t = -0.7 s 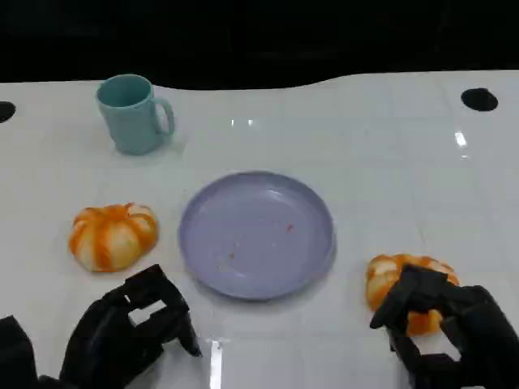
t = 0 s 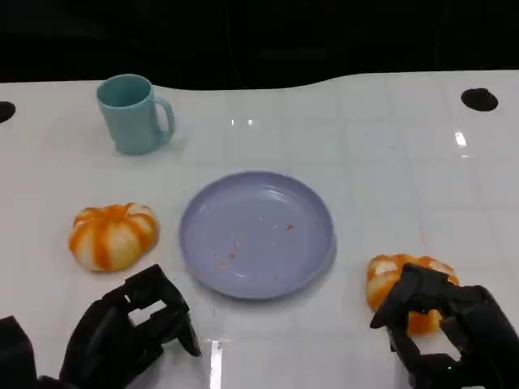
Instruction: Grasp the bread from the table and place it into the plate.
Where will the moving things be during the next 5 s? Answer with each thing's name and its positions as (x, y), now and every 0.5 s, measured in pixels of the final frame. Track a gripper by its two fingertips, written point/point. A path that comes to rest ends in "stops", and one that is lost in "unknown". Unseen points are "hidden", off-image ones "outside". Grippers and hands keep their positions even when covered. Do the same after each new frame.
orange-striped bread roll: (411, 294) (411, 294) (411, 294) (411, 294) (411, 294) (407, 291) (404, 286) (401, 269) (360, 230) (285, 214) (261, 228)
left gripper: (187, 318)/(200, 355) (187, 318)/(200, 355) (187, 318)/(201, 355) (187, 318)/(201, 355) (191, 321)/(204, 360) (192, 321)/(205, 361) (193, 321)/(206, 360) (195, 320)/(208, 359) (195, 321)/(208, 360) stops
right gripper: (388, 326)/(371, 327) (395, 332)/(369, 301) (401, 339)/(367, 276) (408, 345)/(366, 251) (423, 347)/(379, 256) (415, 334)/(377, 256) (406, 323)/(378, 259) (398, 307)/(383, 257) (359, 272)/(343, 219) (291, 256)/(267, 202) (276, 254)/(248, 196)

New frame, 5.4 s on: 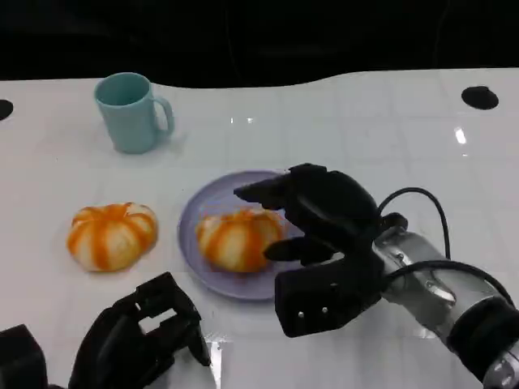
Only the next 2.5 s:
orange-striped bread roll: (241, 240) (239, 252) stops
right gripper: (264, 253)/(234, 192) (278, 279)/(245, 208) (320, 299)/(289, 248) (369, 317)/(342, 305) (391, 328)/(366, 330) (396, 329)/(372, 332)

